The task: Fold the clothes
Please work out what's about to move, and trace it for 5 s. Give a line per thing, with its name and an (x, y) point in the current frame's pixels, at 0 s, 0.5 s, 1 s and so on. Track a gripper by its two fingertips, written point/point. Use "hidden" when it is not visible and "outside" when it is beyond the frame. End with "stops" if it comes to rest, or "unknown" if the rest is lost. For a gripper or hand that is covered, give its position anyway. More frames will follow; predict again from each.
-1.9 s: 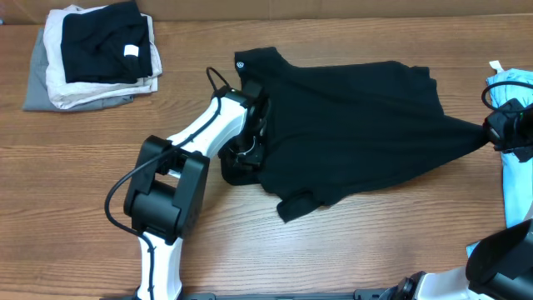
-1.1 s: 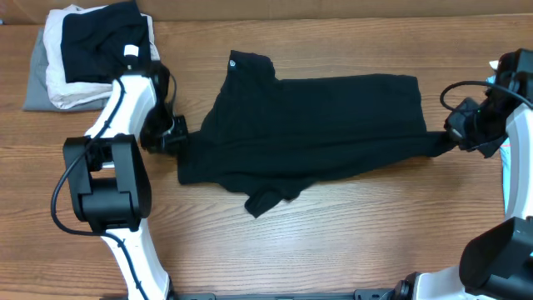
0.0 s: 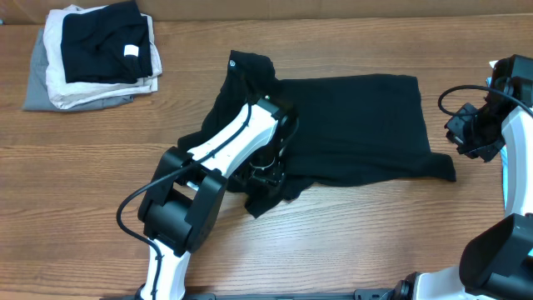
robot's left gripper: (244, 185)/(270, 194) (255, 194)/(262, 197) (251, 208)/(252, 208) (245, 208)/(246, 208) (248, 205)/(248, 205) (250, 202)/(250, 202) (251, 201)/(251, 201) (253, 198)/(253, 198) (246, 207)/(246, 207) (243, 179)/(243, 179) (237, 135)/(237, 135)
robot's right gripper: (450, 142)/(458, 148) (450, 142)/(458, 148) (450, 142)/(458, 149) (436, 161)/(445, 169) (414, 186)/(425, 196) (414, 182)/(426, 194) (425, 182)/(439, 197) (439, 192)/(439, 192) (436, 192)/(436, 192) (438, 188)/(438, 189) (442, 142)/(443, 142)

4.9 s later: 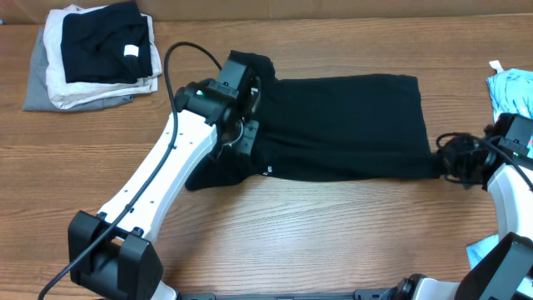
black T-shirt: (306, 127) (305, 126) (303, 125) (303, 125) (303, 125) (297, 131) (289, 137) (280, 144) stops
robot's left gripper: (238, 140)/(238, 140) (233, 118)/(233, 118) (213, 106)/(237, 111) (205, 130)/(233, 134) (225, 148)/(231, 148) (212, 161)/(217, 161) (183, 172)/(188, 171) (150, 158)/(190, 150) (180, 155)/(216, 150) (195, 150)/(216, 147) (201, 145)/(214, 143)
robot's right gripper: (443, 151)/(443, 151) (438, 123)/(438, 123) (426, 123)/(433, 130) (431, 111)/(449, 129) (419, 143)/(419, 143) (417, 150)/(417, 151) (414, 167)/(414, 167) (433, 155)/(448, 176) (417, 127)/(437, 157) (409, 135)/(430, 164) (408, 136)/(429, 165)

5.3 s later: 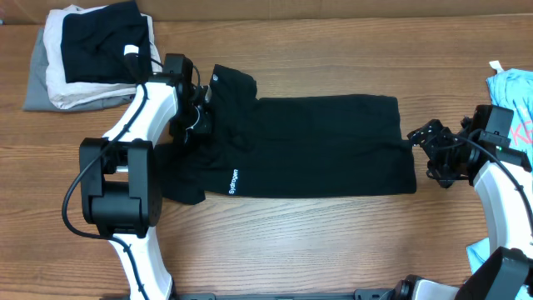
robot's left gripper: (206, 136)/(209, 136) (204, 118)/(209, 119) (180, 116)/(215, 119) (208, 137)/(208, 137) (210, 148)/(210, 148) (175, 151)/(177, 151) (160, 127)/(165, 126) (221, 120)/(258, 118) (235, 133)/(265, 129) (243, 125)/(262, 122) (255, 116)/(255, 116)
robot's right gripper: (408, 136)/(428, 165) (409, 137)/(429, 164) (410, 137)/(429, 165) (382, 134)/(383, 135) (370, 144)/(371, 145) (384, 149)/(384, 149) (411, 131)/(422, 147) (407, 106)/(428, 137) (401, 106)/(424, 136) stops

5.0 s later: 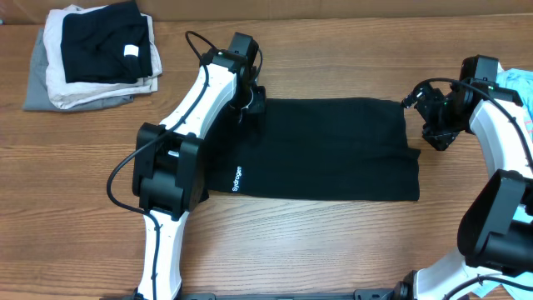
robot's left gripper: (255, 116)/(255, 116) (241, 91)/(264, 91) (202, 35)/(235, 36) (197, 66)/(228, 68) (214, 73)/(228, 75) (221, 72)/(221, 72) (221, 72)/(221, 72) (221, 72)/(221, 72) (220, 77)/(220, 77) (212, 69)/(212, 69) (208, 103)/(209, 103)
robot's right gripper: (400, 106)/(423, 135) (398, 95)/(421, 123) (400, 73)/(427, 95) (396, 86)/(424, 107) (396, 87)/(423, 109) (396, 83)/(422, 103) (389, 98)/(408, 110) (398, 108)/(401, 110) (399, 113)/(399, 113) (402, 118)/(402, 118) (415, 118)/(415, 118)

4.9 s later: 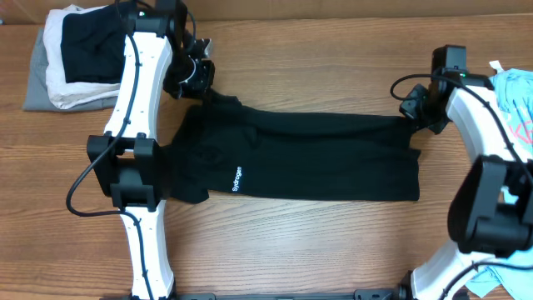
black T-shirt: (284, 154) (284, 159) (288, 165) (290, 169) stops
robot's left gripper: (209, 98)/(209, 98) (198, 115)/(198, 115) (196, 146)/(197, 146) (199, 173)/(200, 173) (190, 171)/(202, 170) (208, 123)/(232, 123) (234, 154)/(253, 154) (238, 154)/(250, 153) (239, 164)/(239, 164) (234, 184)/(235, 184) (231, 176)/(241, 176)
robot's right gripper: (413, 118)/(413, 118) (422, 138)/(422, 138) (434, 158)/(434, 158) (429, 173)/(432, 175) (415, 169)/(448, 191) (396, 159)/(411, 169) (383, 156)/(399, 165) (383, 155)/(399, 164) (383, 155)/(399, 164) (384, 163)/(400, 172) (383, 161)/(399, 169)

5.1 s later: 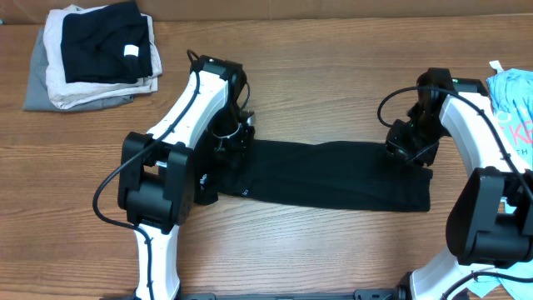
black T-shirt: (291, 172) (291, 172) (279, 173) (261, 169) (250, 168) (247, 168) (251, 168) (261, 167) (247, 168) (242, 168) (242, 168)
robot's left gripper: (235, 167)/(242, 167) (231, 162)/(233, 162) (210, 171)/(210, 171) (156, 160)/(162, 157) (138, 150)/(173, 134) stops
robot's right gripper: (384, 159)/(397, 166) (375, 177)/(382, 181) (376, 175)/(383, 180) (384, 151)/(399, 161) (368, 161)/(399, 179) (357, 175)/(372, 184) (363, 183)/(364, 183) (397, 163)/(398, 163) (332, 154)/(333, 154) (290, 162)/(299, 163) (291, 158)/(329, 166)

